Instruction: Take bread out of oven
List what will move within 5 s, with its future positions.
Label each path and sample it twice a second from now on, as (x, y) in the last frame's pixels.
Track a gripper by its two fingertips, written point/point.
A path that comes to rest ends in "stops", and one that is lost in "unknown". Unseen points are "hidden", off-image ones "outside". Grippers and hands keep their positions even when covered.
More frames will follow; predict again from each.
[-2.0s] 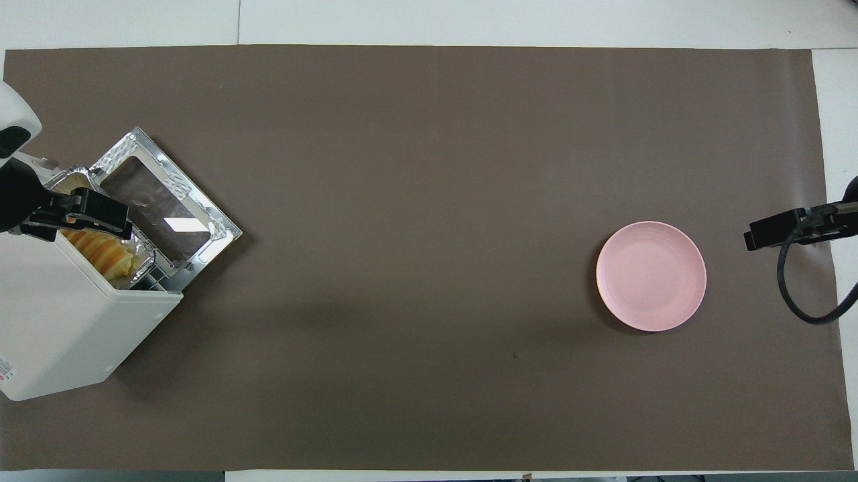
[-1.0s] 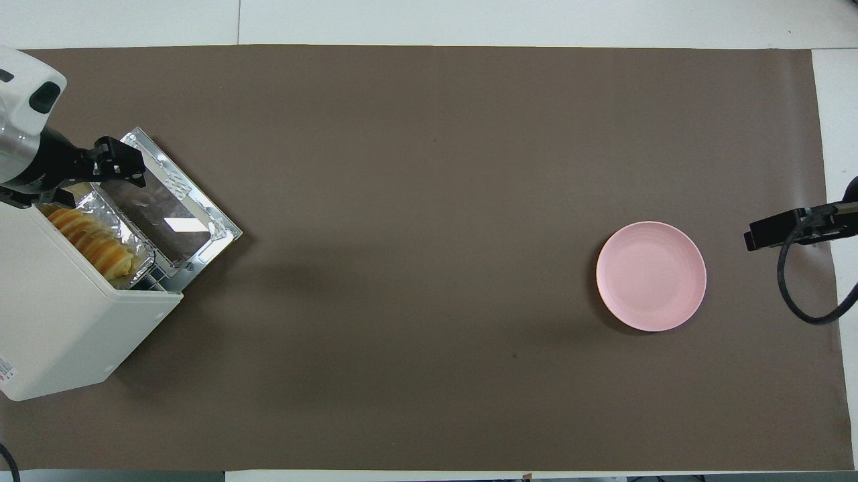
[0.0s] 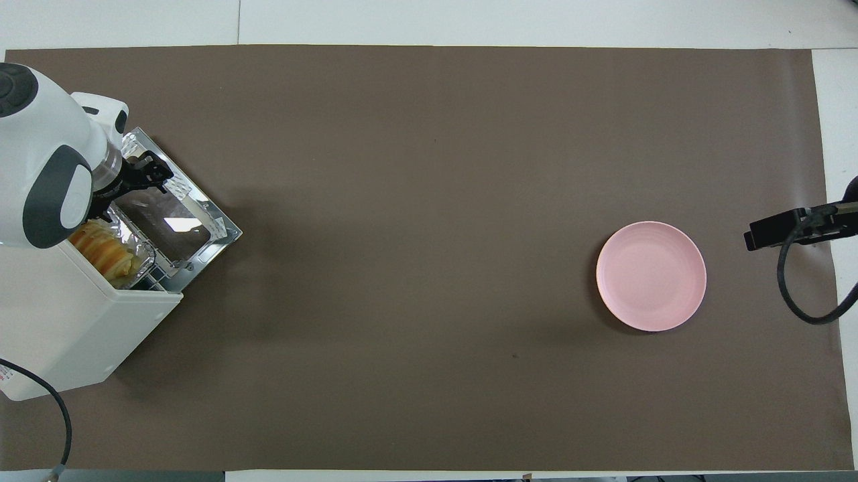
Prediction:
foil tray: (98, 240) (98, 240) (127, 213) (313, 220) (368, 230) (371, 240) stops
golden bread roll: (94, 242) (94, 242) (131, 206) hidden (364, 227) (367, 237) stops
robot's left gripper: (158, 186)/(108, 213) (144, 215)/(126, 224) (174, 182)/(174, 182) (359, 211)/(358, 211) (400, 237)/(399, 237) (403, 244)/(402, 244) (397, 226)/(362, 225) (205, 192)/(137, 204) (132, 243)/(59, 260) (129, 241)/(57, 259) (117, 246)/(41, 257)
robot's right gripper: (826, 231)/(753, 241) (827, 231)/(753, 241) (827, 231)/(754, 241) (828, 231)/(754, 241) (839, 232)/(765, 240) (839, 232)/(765, 240) (835, 232)/(761, 240) (719, 232)/(647, 235) (542, 226)/(485, 222) (457, 224)/(408, 215) (441, 227)/(393, 219)

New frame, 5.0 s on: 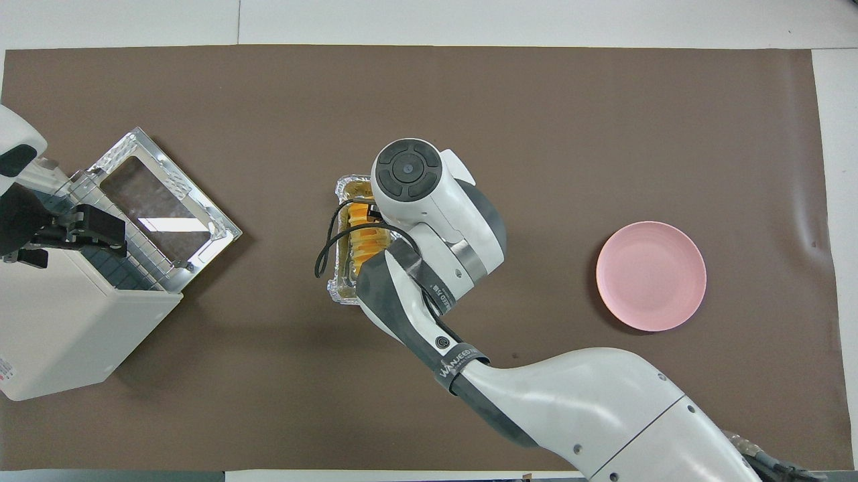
foil tray: (373, 241) (373, 241) (391, 229) (472, 184) (611, 146) (620, 140) stops
golden bread roll: (369, 238) (369, 238) (388, 227) (468, 182) (599, 149) (610, 142) (603, 139) (603, 139) (604, 139) (606, 139) (615, 143)
robot's right gripper: (440, 227)/(392, 220) (429, 237)/(406, 234) (419, 230)/(418, 230) (519, 163)/(518, 162) (653, 130)/(652, 130) (648, 126)/(647, 126) (654, 126)/(633, 128) (663, 120)/(615, 130) (640, 134)/(595, 145) (621, 138)/(601, 142) (621, 142)/(616, 142)

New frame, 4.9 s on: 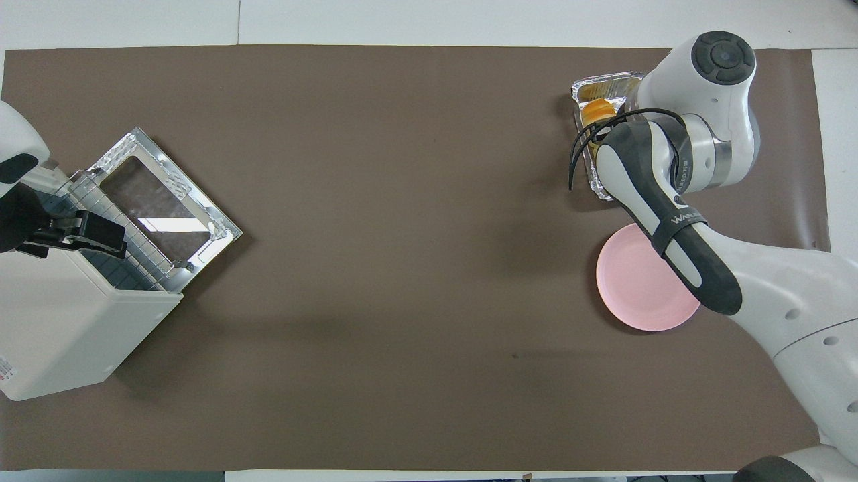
golden bread roll: (607, 139) (644, 158) (658, 225) (650, 260) (642, 263) stops
robot's right gripper: (616, 141)/(612, 142) (654, 156)/(649, 157) (668, 238)/(663, 239) (654, 265)/(650, 266) (646, 270)/(641, 271) (670, 275)/(632, 280) (747, 239)/(685, 252) (828, 232)/(754, 250) (852, 212)/(779, 230) (826, 211)/(758, 226) outside/(787, 234)

